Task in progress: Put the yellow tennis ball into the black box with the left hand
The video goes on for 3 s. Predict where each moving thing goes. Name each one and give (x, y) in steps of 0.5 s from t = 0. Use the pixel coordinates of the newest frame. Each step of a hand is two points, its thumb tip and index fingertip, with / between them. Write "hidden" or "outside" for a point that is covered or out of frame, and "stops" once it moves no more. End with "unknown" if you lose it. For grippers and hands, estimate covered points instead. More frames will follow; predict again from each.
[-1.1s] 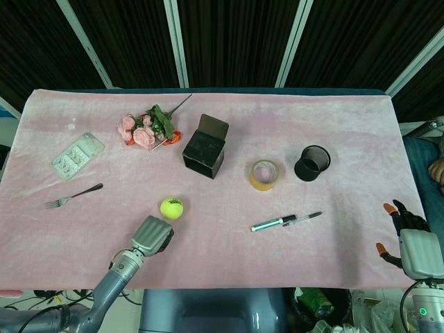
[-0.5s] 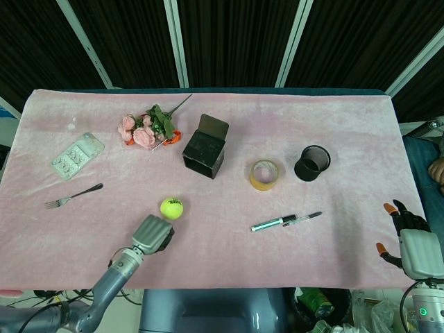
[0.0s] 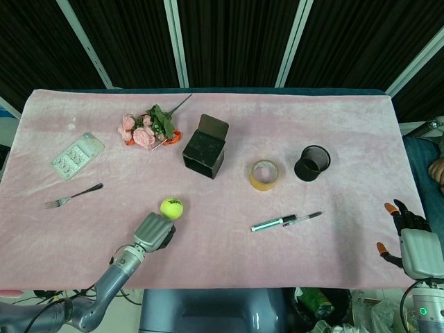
yellow tennis ball: (171, 208) (175, 204) (184, 191) (194, 176) (198, 167) hidden (202, 159)
left robot hand: (169, 234)/(164, 234) (173, 225)/(168, 225) (182, 210)/(176, 210) (192, 193)/(186, 193) (201, 182)/(196, 182) (208, 181)/(203, 181) (208, 185)/(203, 185)

